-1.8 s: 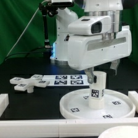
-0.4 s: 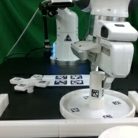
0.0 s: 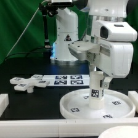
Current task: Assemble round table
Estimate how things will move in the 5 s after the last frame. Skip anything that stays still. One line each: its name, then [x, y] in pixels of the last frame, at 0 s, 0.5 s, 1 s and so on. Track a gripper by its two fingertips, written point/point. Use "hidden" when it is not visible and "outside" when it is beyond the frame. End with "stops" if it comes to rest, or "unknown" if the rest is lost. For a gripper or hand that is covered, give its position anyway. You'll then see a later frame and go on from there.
gripper: [104, 87]/[94, 79] [102, 86]/[96, 80] [98, 86]/[100, 81] [95, 85]/[103, 81] [92, 84]/[105, 82] [91, 83]/[107, 83] [91, 82]/[105, 84] [92, 82]/[104, 85] [95, 82]/[102, 86] [99, 82]/[98, 87] [96, 81]/[100, 88]

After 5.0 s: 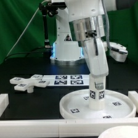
gripper: [96, 81]/[100, 88] [92, 82]/[105, 87] [87, 84]/[109, 85] [87, 85]/[112, 83] [87, 87]/[111, 82] [88, 88]/[108, 81] [97, 89]/[107, 81] [98, 90]/[102, 81] [99, 88]/[100, 83] [97, 88]/[102, 83] [94, 88]/[105, 84]

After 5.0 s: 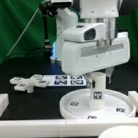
gripper: [94, 88]/[105, 84] [90, 87]/[107, 84] [84, 76]/[105, 73] [80, 72]/[101, 69] [49, 71]/[70, 68] [45, 71]/[67, 68] [24, 67]/[45, 65] [17, 69]/[38, 67] [20, 75]/[40, 72] [19, 76]/[39, 73] [18, 79]/[38, 75]

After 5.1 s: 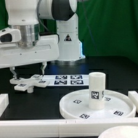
white cross-shaped table base: [30, 83] [30, 83] [30, 83] [30, 83] [30, 83] [30, 83] [30, 83] [30, 83] [30, 83] [31, 82] [36, 77]
gripper: [18, 79]/[38, 75] [19, 82]/[39, 78] [20, 82]/[39, 78] [20, 83]/[40, 79] [20, 83]/[40, 79] [21, 84]/[40, 80] [20, 84]/[40, 80] [21, 84]/[40, 80] [20, 85]/[39, 81] [22, 84]/[36, 82] [28, 80]/[41, 77]

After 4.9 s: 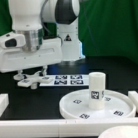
white cross-shaped table base: [33, 79] [49, 69] [59, 63] [76, 57] [81, 57] [87, 60] [93, 63] [96, 65] [97, 68] stops
gripper: [25, 82]/[38, 79] [47, 66]/[61, 63] [51, 64]/[65, 62] [66, 58]/[80, 55] [83, 54]/[98, 51] [87, 58]/[101, 54] [86, 64]/[99, 61] [90, 67]/[104, 63] [90, 71]/[103, 67] stops

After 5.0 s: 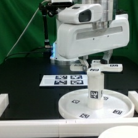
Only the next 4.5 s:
white cross-shaped table base: [96, 69] [97, 69] [96, 70] [98, 70] [99, 70] [99, 71] [97, 71] stops
gripper: [90, 71]/[103, 67] [88, 70]/[104, 68] [88, 70]/[106, 69] [92, 69]/[106, 71] [95, 69]/[103, 72] [97, 69]/[100, 73] [99, 69]/[98, 73] [100, 68]/[98, 74] [103, 56]/[103, 60] [99, 57]/[114, 59]

